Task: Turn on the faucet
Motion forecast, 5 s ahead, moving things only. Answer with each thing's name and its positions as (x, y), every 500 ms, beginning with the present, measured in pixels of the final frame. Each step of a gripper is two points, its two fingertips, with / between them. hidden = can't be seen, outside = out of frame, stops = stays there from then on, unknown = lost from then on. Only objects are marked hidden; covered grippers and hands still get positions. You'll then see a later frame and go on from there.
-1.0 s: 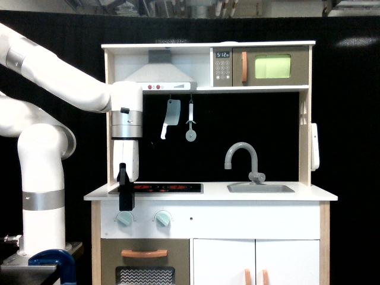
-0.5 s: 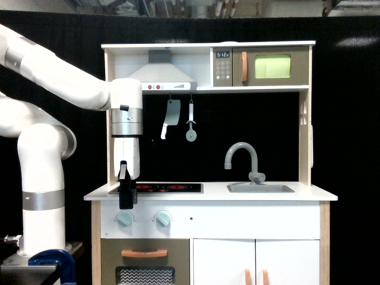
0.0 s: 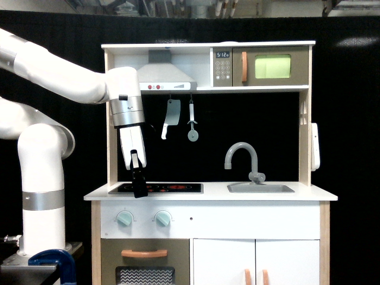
gray curved faucet: (247, 160) (247, 160) (247, 160) (247, 160) (247, 160) (247, 160) (247, 160) (247, 160) (247, 160) (249, 160) (256, 162)
gripper: (142, 189)/(142, 195) (147, 179)/(164, 184) (149, 170)/(178, 176) (157, 167)/(188, 171) (161, 167)/(191, 169) (159, 166)/(189, 166) (161, 162)/(190, 162) (172, 157)/(199, 158) (183, 157)/(209, 157) (200, 159)/(225, 160) (220, 159)/(247, 160)

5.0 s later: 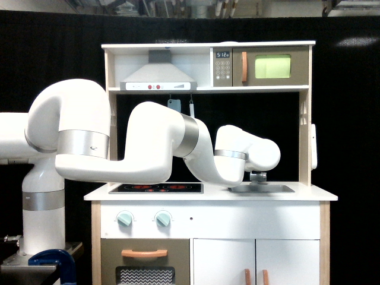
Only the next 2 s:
gripper: (220, 159)/(247, 160) (232, 159)/(259, 160) (231, 160)/(258, 160) (200, 153)/(230, 154) (164, 152)/(198, 153)

